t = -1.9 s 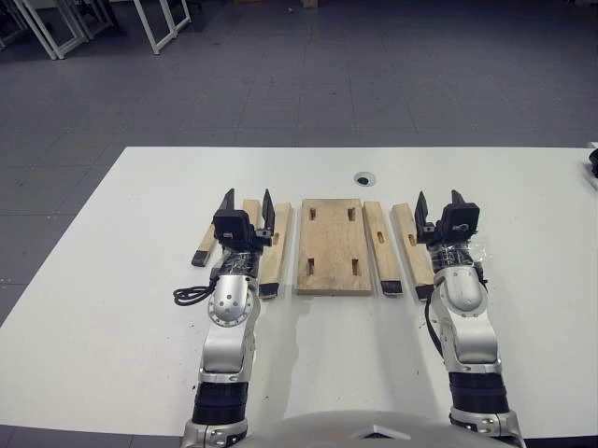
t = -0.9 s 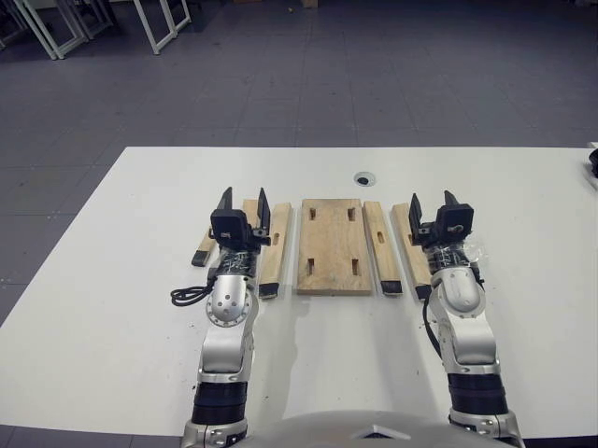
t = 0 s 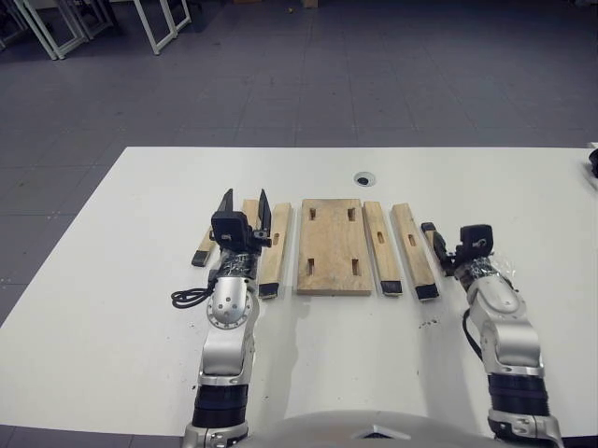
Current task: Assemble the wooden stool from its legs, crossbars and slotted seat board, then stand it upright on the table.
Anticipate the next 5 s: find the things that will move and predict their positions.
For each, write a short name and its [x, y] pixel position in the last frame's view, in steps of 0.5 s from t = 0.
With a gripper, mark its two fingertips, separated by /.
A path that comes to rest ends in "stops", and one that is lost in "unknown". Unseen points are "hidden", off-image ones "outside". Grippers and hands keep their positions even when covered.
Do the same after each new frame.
black-tipped wooden crossbar: [439, 249] [439, 249] [386, 186] [360, 203] [335, 221] [218, 190] [226, 217] [237, 223] stops
left gripper: [232, 189]/[263, 189] [232, 190]/[263, 190] [295, 189]/[305, 184] [297, 190]/[312, 187] [299, 190]/[319, 190] [192, 166]/[205, 164] [207, 197]/[219, 195] [225, 200]/[235, 202] [222, 199]/[239, 215] [148, 39]/[178, 34] [168, 60]/[194, 57]
right gripper: [435, 232]/[464, 231] [435, 261]/[459, 255] [391, 207]/[406, 195] [369, 224]/[381, 209] [348, 240]/[356, 222] [367, 264]/[377, 239] [369, 265]/[377, 240] stops

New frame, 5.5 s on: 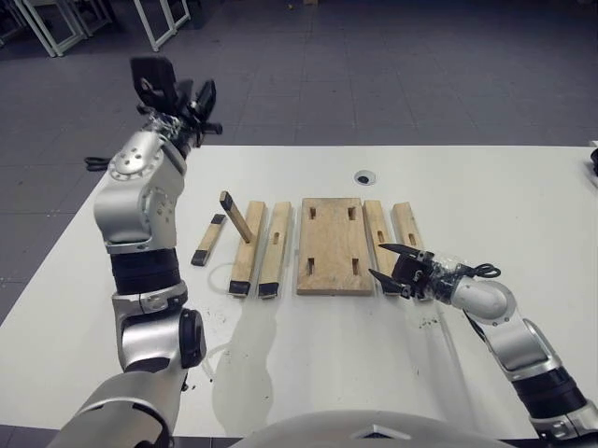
slotted wooden seat board: [334, 245] [334, 245] [334, 245] [334, 245] [334, 245] [334, 245] [334, 245] [334, 245] [334, 245] [328, 254] [312, 272]
wooden stool leg: [248, 249] [249, 250] [249, 251] [249, 252] [247, 174] [330, 170] [375, 182] [385, 189] [401, 196] [409, 194] [394, 191]
black-tipped wooden crossbar: [236, 218] [243, 220] [242, 222] [241, 222] [214, 136] [281, 127] [321, 138] [332, 150] [350, 167] [359, 173] [349, 176]
left gripper: [189, 80]/[211, 80] [206, 105]/[233, 108] [221, 207]/[254, 205] [233, 276]/[256, 274] [229, 214]/[252, 212] [277, 219]/[300, 226] [302, 235]/[324, 250] [302, 239]/[321, 259] [301, 239]/[317, 263] [297, 248]/[305, 274] [283, 262]/[283, 289]
right gripper: [368, 269]/[378, 245] [369, 271]/[378, 247] [369, 272]/[378, 249] [369, 273]/[379, 249] [356, 238]/[377, 220] [349, 210]/[372, 200] [344, 206]/[354, 199] [348, 215]/[346, 207] [364, 224]/[365, 214] [372, 222]/[376, 210] [362, 218]/[368, 205]

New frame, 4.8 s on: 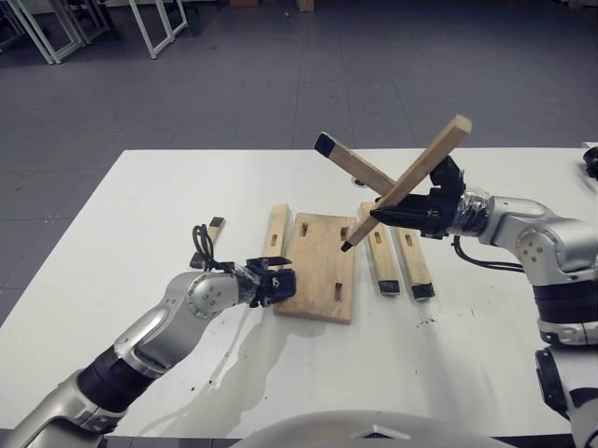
slotted wooden seat board: [318, 267] [304, 279] [306, 275] [308, 271] [309, 268] [309, 268] [309, 268] [310, 269] [310, 270] [335, 271] [358, 259]
wooden stool leg: [406, 184] [375, 202] [373, 198] [371, 195] [369, 192] [369, 192] [369, 192] [369, 193] [368, 193] [359, 180] [350, 166]
wooden stool leg: [273, 251] [260, 249] stops
wooden stool leg: [380, 248] [380, 248] [381, 248] [382, 248] [383, 248] [383, 248] [383, 248] [383, 248] [383, 248] [383, 248] [406, 240]
wooden stool leg: [414, 251] [414, 251] [414, 251] [414, 251] [414, 251] [414, 251] [414, 251] [414, 251] [415, 252] [433, 245] [418, 39]
black-tipped wooden crossbar: [357, 167] [336, 190] [335, 189] [333, 187] [332, 186] [331, 187] [330, 187] [330, 187] [330, 189] [322, 188] [323, 186]
left gripper: [292, 261]/[292, 288] [271, 263]/[269, 289] [272, 260]/[270, 287] [274, 256]/[270, 284] [275, 253]/[271, 282] [276, 254]/[273, 282] [266, 253]/[271, 280] [257, 256]/[266, 282] [253, 263]/[260, 287] [292, 273]/[300, 299] [335, 262]/[342, 287]
right gripper: [370, 213]/[376, 200] [350, 225]/[358, 214] [367, 217]/[378, 205] [384, 210]/[398, 196] [398, 203]/[414, 189] [336, 108]/[359, 94] [388, 113]/[413, 106] [417, 173]/[444, 169] [408, 267]/[435, 260] [428, 265]/[451, 260] [410, 94]/[442, 92]

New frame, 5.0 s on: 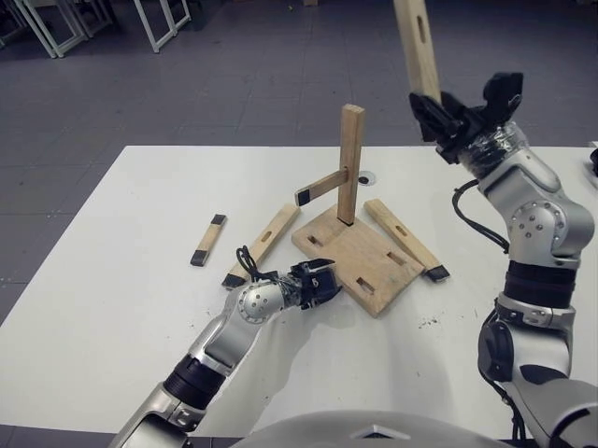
slotted wooden seat board: [358, 259] [358, 259] [358, 259] [358, 259] [358, 262] [357, 266] [357, 268] [359, 270] [361, 271] [361, 274] [358, 278]
wooden stool leg: [350, 166] [350, 166] [350, 166] [350, 166] [351, 169] [351, 173] [351, 175] [354, 176] [358, 176] [360, 178] [359, 181]
wooden stool leg: [418, 39] [327, 107] [292, 185] [265, 192] [258, 195] [276, 208] [285, 210] [291, 209] [296, 207] stops
black-tipped wooden crossbar: [323, 186] [323, 186] [323, 186] [323, 186] [324, 189] [324, 194] [323, 197] [326, 199] [329, 200] stops
left gripper: [335, 262]/[342, 287] [302, 199]/[323, 215] [313, 187]/[333, 197] [291, 187]/[303, 195] [278, 193]/[292, 200] [291, 206]/[305, 215] [297, 210]/[312, 221] [302, 209]/[317, 221] [306, 208]/[321, 220] [306, 210]/[321, 222] [299, 216]/[315, 230]
right gripper: [410, 94]/[442, 92] [359, 178]/[377, 163] [347, 242]/[356, 215] [360, 272]/[363, 243] [366, 286]/[368, 257] [361, 289]/[366, 259] [358, 289]/[361, 256] [325, 235]/[325, 213] [304, 191]/[303, 181] [309, 186]/[309, 181] [323, 194]/[325, 189]

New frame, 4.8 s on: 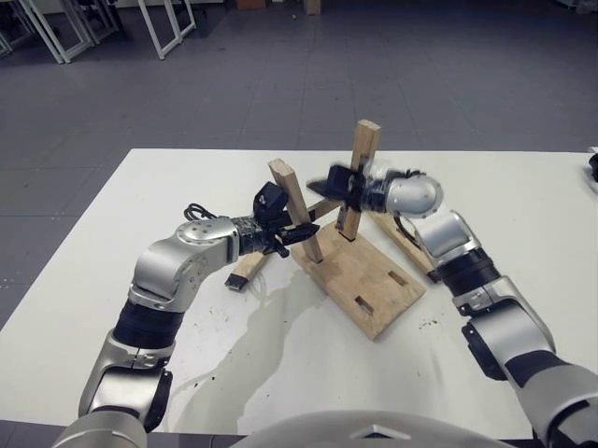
slotted wooden seat board: [358, 279] [359, 277] [360, 275] [345, 278] [328, 282] stops
wooden stool leg: [359, 182] [360, 180] [360, 178] [374, 187] [391, 201] [397, 208] [397, 208] [394, 205] stops
wooden stool leg: [296, 211] [295, 211] [295, 211] [298, 200] [308, 186] [318, 181] [316, 182] [313, 183] stops
black-tipped wooden crossbar: [330, 204] [330, 203] [331, 201] [337, 201] [349, 202] [357, 204] [356, 204] [353, 203] stops
black-tipped wooden crossbar: hidden hidden [209, 240] [209, 240] [209, 240] hidden hidden [209, 240] [209, 240] [234, 169] [295, 74]
left gripper: [305, 214]/[320, 227] [291, 220]/[307, 235] [277, 226]/[295, 243] [259, 114]/[278, 123] [285, 0]/[303, 0] [332, 32]/[354, 34] [262, 131]/[288, 134] [181, 222]/[206, 226] [188, 254]/[206, 256] [208, 191]/[228, 201] [255, 111]/[279, 129]
right gripper: [307, 188]/[308, 183] [348, 204]/[349, 197] [388, 220]/[389, 212] [385, 258]/[387, 250] [368, 290]/[369, 283] [370, 289]/[371, 282] [373, 270]/[375, 264] [375, 250]/[378, 243] [370, 253]/[374, 246] [345, 191]/[354, 185] [322, 85]/[340, 82]

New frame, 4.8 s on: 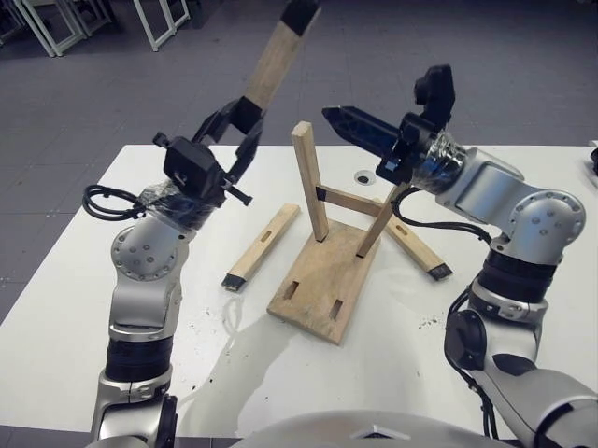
wooden stool leg: [408, 240] [408, 240] [408, 240] [408, 240] [409, 240] [412, 239] [423, 237] [427, 235] stops
black-tipped wooden crossbar: [275, 63] [326, 90] [359, 130] [392, 171] [417, 204] [413, 206] [427, 208] [432, 205] stops
left gripper: [236, 101]/[263, 119] [282, 125]/[305, 144] [279, 150]/[300, 169] [275, 176]/[295, 194] [272, 196]/[292, 215] [274, 197]/[292, 216] [273, 199]/[292, 218] [273, 202]/[291, 220] [271, 206]/[290, 224] [269, 210]/[287, 228] [266, 215]/[285, 232]
right gripper: [322, 110]/[336, 107] [321, 48]/[346, 45] [354, 97]/[374, 90] [387, 146]/[403, 135] [412, 186]/[424, 172] [410, 190]/[422, 176] [426, 191]/[441, 182] [434, 159]/[451, 150] [459, 57]/[481, 53] [456, 128]/[480, 124] [452, 199]/[480, 196]

